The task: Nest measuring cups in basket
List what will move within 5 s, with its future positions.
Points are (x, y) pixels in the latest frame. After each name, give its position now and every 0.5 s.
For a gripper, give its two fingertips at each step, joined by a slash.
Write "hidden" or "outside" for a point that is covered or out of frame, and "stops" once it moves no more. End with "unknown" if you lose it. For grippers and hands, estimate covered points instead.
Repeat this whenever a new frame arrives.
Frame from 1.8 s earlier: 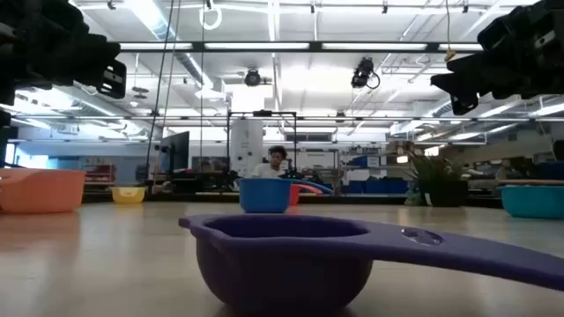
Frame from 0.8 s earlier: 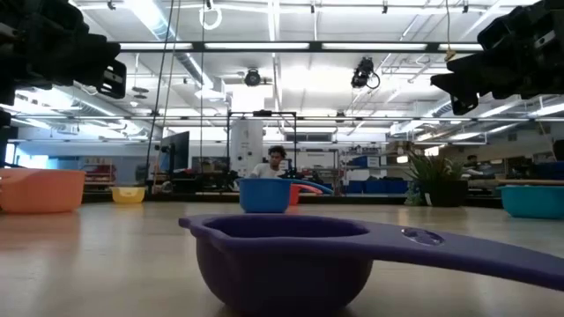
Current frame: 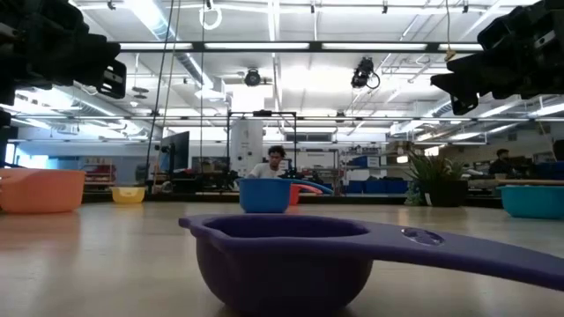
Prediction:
robot's left gripper: (121, 53)/(108, 46) (121, 54)/(108, 46) (137, 62)/(128, 53) (136, 37)/(130, 27) (142, 9)/outside outside (130, 4)/outside (131, 5)/outside (131, 5)/outside (132, 5)/outside (137, 10)/outside
robot's right gripper: (446, 68)/(431, 81) (446, 68)/(431, 81) (445, 67)/(431, 79) (451, 55)/(435, 71) (450, 34)/(434, 55) (432, 14)/(423, 30) (390, 28)/(387, 41) (327, 50)/(327, 62) (286, 106)/(290, 112) (270, 157)/(277, 157) (280, 175)/(287, 176)

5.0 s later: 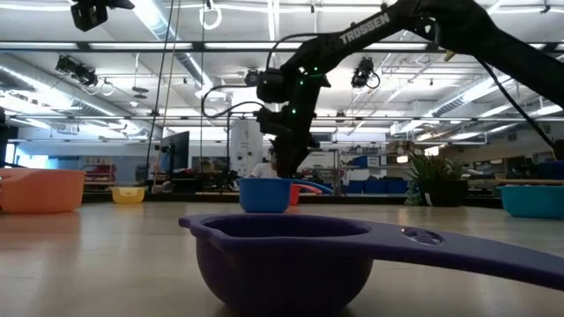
red measuring cup: (285, 193) (285, 193) (285, 193) (286, 193) (292, 193) (314, 176) (327, 182) (328, 193) stops
robot's left gripper: (137, 10)/outside (139, 7)/outside (141, 10)/outside (143, 6)/outside (144, 6)/outside (144, 6)/outside (144, 6)/outside (143, 7)/outside (143, 7)/outside outside outside
robot's right gripper: (280, 175)/(287, 176) (281, 176)/(286, 174) (280, 175)/(286, 175) (286, 188)/(290, 186) (289, 190)/(289, 189) (316, 170)/(316, 170) (318, 175)/(318, 175) (329, 195)/(329, 195) (332, 181)/(329, 180) (300, 100)/(299, 104) (295, 19)/(295, 25)

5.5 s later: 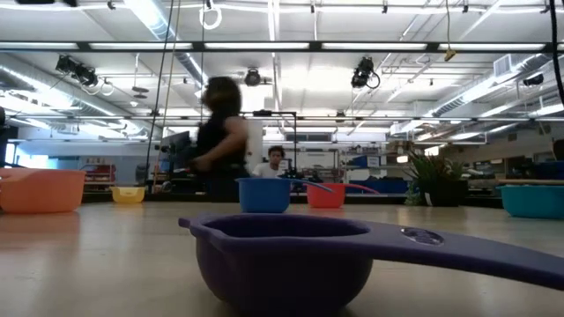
orange measuring cup: (40, 190) (40, 190) (40, 190) (40, 190) (37, 190) (34, 190) (62, 176) (131, 166) (177, 182) (182, 191) (182, 191)
robot's left gripper: (76, 8)/(76, 8) (73, 35)/(74, 34) (32, 100)/(44, 97) (60, 148)/(75, 144) (73, 173)/(87, 169) (55, 203)/(70, 200) (95, 183)/(96, 182) (157, 169)/(157, 169) (201, 197)/(202, 197) (200, 201)/(208, 199) (203, 166)/(212, 162)

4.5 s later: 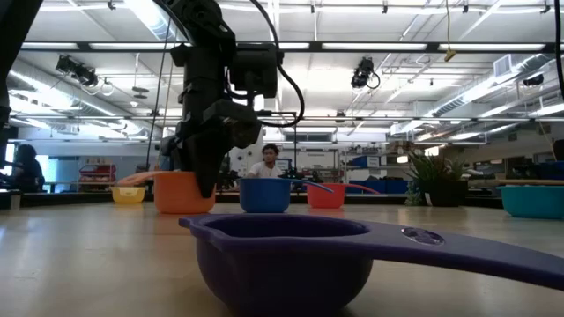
blue measuring cup: (267, 195) (267, 195) (267, 195) (267, 195) (267, 195) (267, 195) (266, 195) (266, 195) (267, 195) (269, 195) (268, 168)
robot's left gripper: (200, 201)/(208, 199) (203, 166)/(212, 162) (218, 55)/(226, 45) outside outside outside stops
robot's right gripper: outside outside outside/(335, 2) (333, 40)/(325, 47) (274, 51)/(272, 59) (271, 126)/(268, 131) (275, 188)/(271, 187) (270, 166)/(265, 165) (271, 178)/(268, 179) (265, 194)/(263, 192) (261, 189)/(261, 189)

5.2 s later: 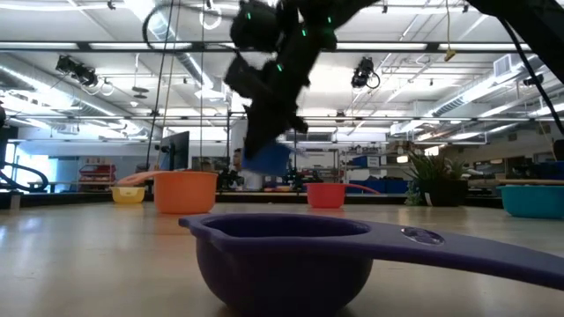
orange measuring cup: (182, 191) (182, 191) (182, 191) (188, 190) (202, 190) (239, 192) stops
blue measuring cup: (267, 157) (232, 96) (204, 108) (200, 139) (207, 164) (243, 169) (240, 185) stops
robot's left gripper: outside outside outside outside outside outside outside outside (126, 45)/(132, 35) (156, 120)/(164, 106) (153, 170)/(160, 157)
robot's right gripper: (246, 156)/(247, 157) (206, 87)/(207, 88) (179, 96)/(180, 97) (180, 126)/(182, 127) (179, 165)/(180, 166) (217, 173)/(223, 175) (205, 156)/(219, 167) (209, 60)/(216, 69) (310, 20)/(311, 20) (344, 68)/(344, 68) (315, 137)/(315, 137)

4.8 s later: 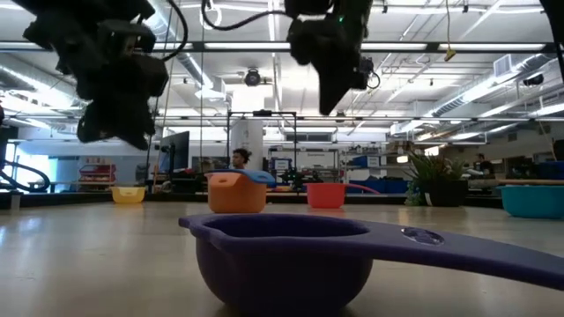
red measuring cup: (328, 195) (328, 195) (328, 195) (328, 195) (328, 195) (328, 195) (328, 195) (328, 195) (329, 191) (333, 170) (338, 150)
orange measuring cup: (236, 192) (239, 192) (241, 192) (248, 192) (266, 192) (277, 192) stops
blue measuring cup: (240, 185) (243, 185) (245, 185) (252, 185) (269, 186) (278, 187) stops
robot's left gripper: (148, 152)/(155, 138) (171, 192)/(177, 180) (198, 211)/(205, 199) (254, 195)/(261, 183) (268, 205)/(275, 193) (241, 191)/(247, 178) (244, 178)/(250, 168) (244, 139)/(250, 128) (240, 135)/(245, 123) (240, 135)/(246, 123) (235, 129)/(241, 117)
robot's right gripper: (323, 116)/(323, 116) (306, 156)/(306, 156) (297, 165)/(297, 165) (295, 176)/(296, 176) (294, 191)/(294, 191) (295, 186)/(296, 186) (298, 158)/(298, 158) (312, 146)/(315, 148) (323, 171)/(327, 173) (332, 206)/(333, 203) (335, 198)/(335, 198)

